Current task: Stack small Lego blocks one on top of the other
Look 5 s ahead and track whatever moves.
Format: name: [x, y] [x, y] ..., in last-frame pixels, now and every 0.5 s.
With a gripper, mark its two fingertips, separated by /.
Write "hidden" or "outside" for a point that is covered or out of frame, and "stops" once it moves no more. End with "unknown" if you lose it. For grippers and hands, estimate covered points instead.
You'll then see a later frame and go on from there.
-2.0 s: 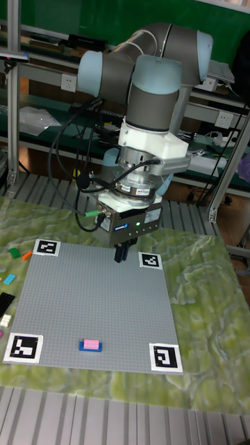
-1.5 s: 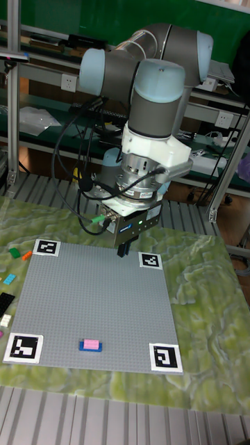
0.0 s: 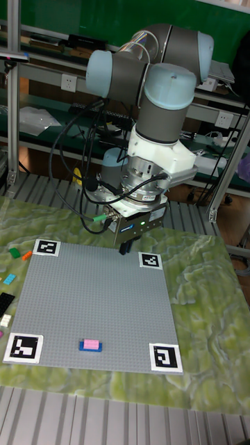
robot gripper: [123, 254]/[127, 252] [117, 253]/[121, 251] [110, 251]/[114, 249] [96, 253]/[100, 251] [73, 258]/[77, 256] [70, 256]/[74, 254] [67, 254]/[71, 252] [62, 252]/[66, 249] [55, 249]/[60, 246] [52, 246]/[57, 244] [48, 244]/[52, 241]

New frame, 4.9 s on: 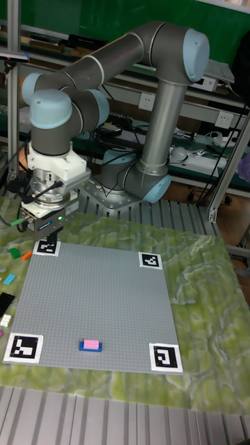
robot gripper: [50, 244]/[54, 242] [38, 244]/[43, 240] [26, 244]/[33, 239] [20, 245]/[27, 240] [21, 249]/[27, 243] [20, 252]/[25, 245] [18, 253]/[22, 245] [17, 255]/[19, 246] [17, 257]/[18, 248] [18, 257]/[17, 248] [18, 254]/[16, 246]

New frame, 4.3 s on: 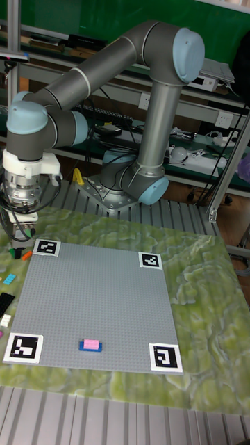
robot gripper: [18, 258]/[17, 249] [18, 255]/[17, 247] [18, 252]/[17, 244] [18, 249]/[19, 242] [18, 246]/[20, 239] [19, 247]/[22, 240] [21, 249]/[25, 244] [23, 251]/[27, 248] [22, 253]/[25, 250] [20, 255]/[23, 252] [17, 257]/[21, 254]

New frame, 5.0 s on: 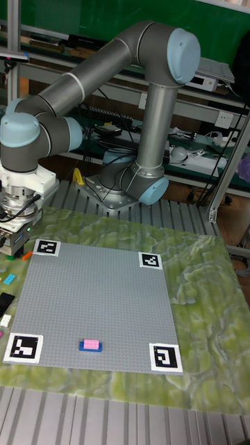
robot gripper: [17, 257]/[21, 254] [16, 258]/[20, 255] [13, 259]/[18, 252] [7, 260]/[17, 248] [3, 262]/[16, 245] [4, 263]/[17, 247] [5, 264]/[18, 248] [4, 263]/[18, 247] [3, 261]/[18, 245] [4, 263]/[19, 247] [3, 263]/[19, 247]

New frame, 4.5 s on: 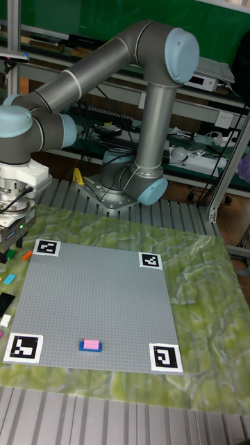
green Lego brick: [10, 255] [10, 255] [10, 255] [10, 255] [10, 255] [10, 255] [10, 255] [11, 254] [13, 252] [15, 250] [18, 250]
robot gripper: [4, 263]/[19, 247] [3, 263]/[19, 247] [3, 262]/[19, 248] [3, 262]/[18, 248] [4, 261]/[17, 250] [5, 261]/[17, 250] [5, 261]/[17, 251] [6, 259]/[17, 251] [7, 257]/[18, 250] [8, 254]/[21, 248] [11, 254]/[25, 248]

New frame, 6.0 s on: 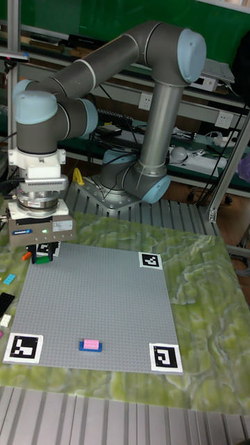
green Lego brick: [43, 260] [39, 258] [36, 256] [30, 251] [21, 244] [32, 253] [49, 266] [65, 279] [72, 289] [76, 295] [79, 299]
robot gripper: [34, 264]/[51, 261] [31, 261]/[47, 259] [27, 258]/[44, 258] [22, 254]/[38, 254] [13, 246]/[29, 247] [24, 255]/[41, 256] [40, 268]/[57, 269] [57, 280]/[74, 283] [63, 291]/[81, 293] [67, 297]/[85, 299] [70, 301]/[87, 302]

